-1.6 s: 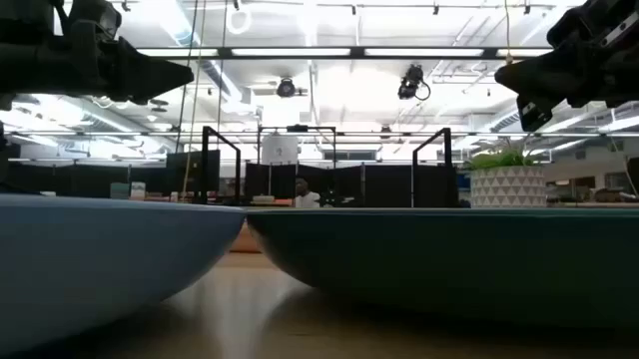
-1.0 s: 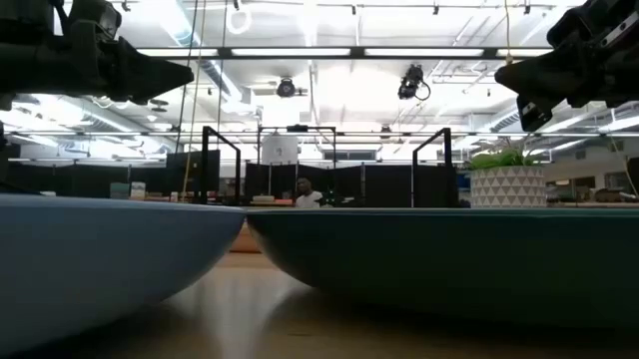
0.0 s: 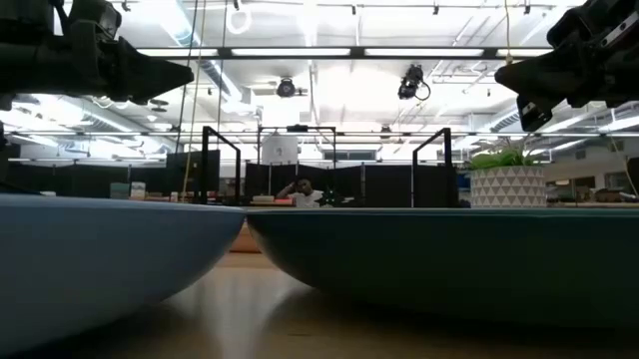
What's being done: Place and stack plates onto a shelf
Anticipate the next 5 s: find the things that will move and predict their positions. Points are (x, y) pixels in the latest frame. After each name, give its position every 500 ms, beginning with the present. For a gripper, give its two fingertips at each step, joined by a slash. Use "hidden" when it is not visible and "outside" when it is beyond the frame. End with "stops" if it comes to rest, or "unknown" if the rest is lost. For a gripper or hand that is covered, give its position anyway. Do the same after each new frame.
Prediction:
pink plate: hidden hidden hidden hidden hidden hidden hidden (465, 218) (440, 173) (399, 153) (387, 170)
robot's left gripper: (194, 77)/(192, 73) (194, 77)/(192, 73) (194, 79)/(192, 70) (194, 74)/(191, 63) (193, 66)/(190, 51) stops
robot's right gripper: (496, 75)/(494, 78) (496, 75)/(494, 78) (495, 72)/(493, 75) (491, 88)/(491, 89) (539, 169)/(530, 170) (545, 208)/(510, 203) (515, 258)/(494, 250) (511, 225)/(508, 224) (488, 161)/(485, 161) (430, 146)/(428, 145) (403, 165)/(402, 164)

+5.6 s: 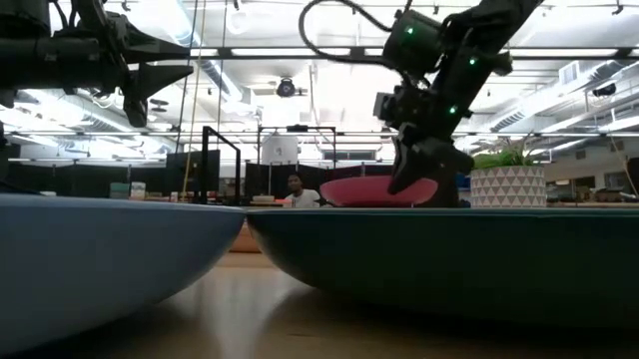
robot's right gripper: (390, 194)/(389, 193) (387, 204)/(386, 203) (385, 204)/(384, 202) (385, 202)/(383, 197) (372, 182)/(367, 175) (394, 181)/(385, 171) (397, 190)/(392, 181) (394, 194)/(389, 184) (350, 182)/(341, 175) (373, 226)/(356, 214) (359, 214)/(340, 201)

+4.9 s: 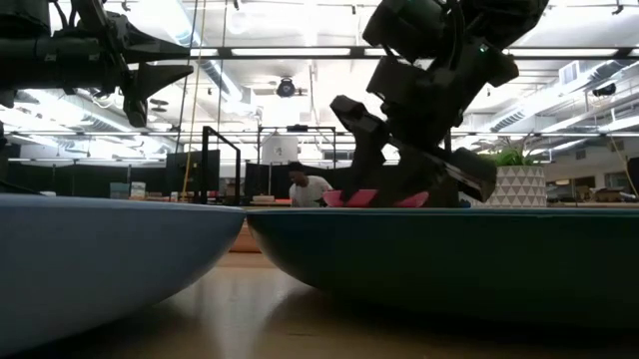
orange plate: (288, 234) (288, 234) (288, 234) (288, 234) (288, 234) (288, 234) (291, 224) (296, 172) (291, 169) (286, 167) (281, 165)
robot's right gripper: (361, 216)/(342, 203) (361, 221)/(342, 208) (337, 200)/(323, 187) (301, 181)/(295, 176) (270, 198)/(266, 194) (306, 228)/(298, 217) (322, 244)/(318, 240) (321, 169)/(320, 169) (342, 145)/(341, 145) (302, 141)/(302, 141) (279, 159)/(279, 159)

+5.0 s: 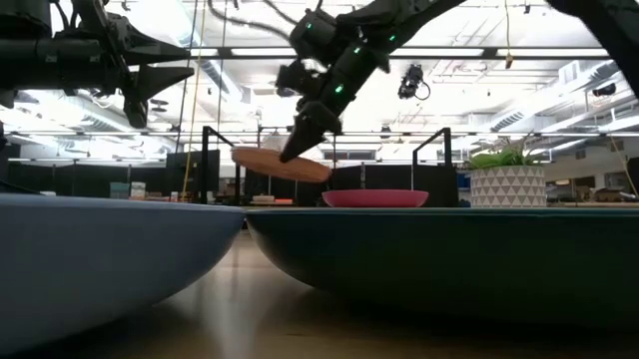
orange plate: (281, 165) (271, 175) (272, 192) (274, 198) stops
dark green plate: (473, 263) (473, 263) (473, 263) (473, 263) (473, 263) (473, 263) (473, 263) (473, 259) (463, 240) (420, 232) (420, 232)
robot's right gripper: (279, 159)/(279, 159) (271, 171)/(270, 171) (275, 193)/(275, 193) (277, 196)/(277, 195) (251, 172)/(250, 170) (314, 191)/(307, 192) (385, 192)/(376, 196) (410, 227)/(392, 231) (395, 231)/(392, 229) (384, 210)/(380, 204) (432, 181)/(415, 187)

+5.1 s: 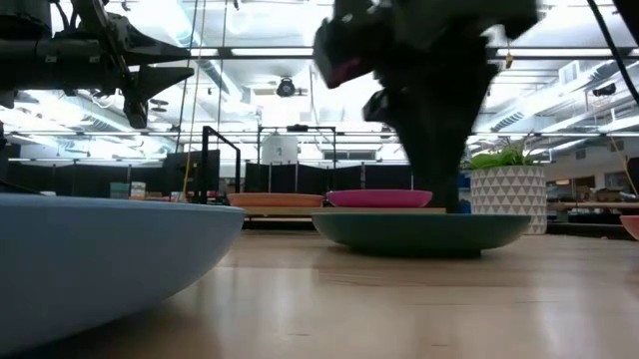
dark green plate: (420, 232) (420, 232) (398, 215) (364, 168) (344, 132) (357, 151) (378, 175) (376, 185) (379, 192) stops
robot's right gripper: (452, 177)/(430, 185) (516, 230)/(477, 229) (492, 238)/(483, 237) (423, 154)/(422, 154) (381, 122)/(380, 122) (368, 136)/(368, 136) (387, 172)/(387, 172) (382, 175)/(382, 175) (377, 156)/(375, 155) (446, 145)/(438, 148) (618, 206)/(588, 205)

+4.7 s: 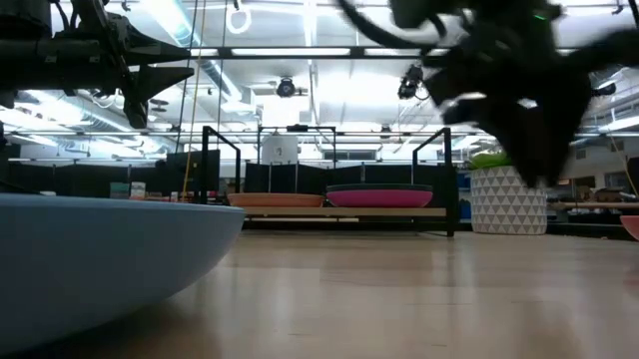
red plate: (632, 227) (632, 227) (581, 230) (529, 233) (461, 233) (446, 232) (445, 232) (417, 218) (367, 172) (359, 143) (374, 164)
robot's right gripper: (552, 187)/(536, 188) outside/(617, 208) (626, 235)/(616, 234) (522, 234)/(521, 232) (445, 211)/(446, 210) (398, 168)/(389, 174) (482, 239)/(444, 234) (470, 240)/(459, 239) (390, 137)/(390, 137) (375, 145)/(375, 144) (387, 170)/(387, 170)

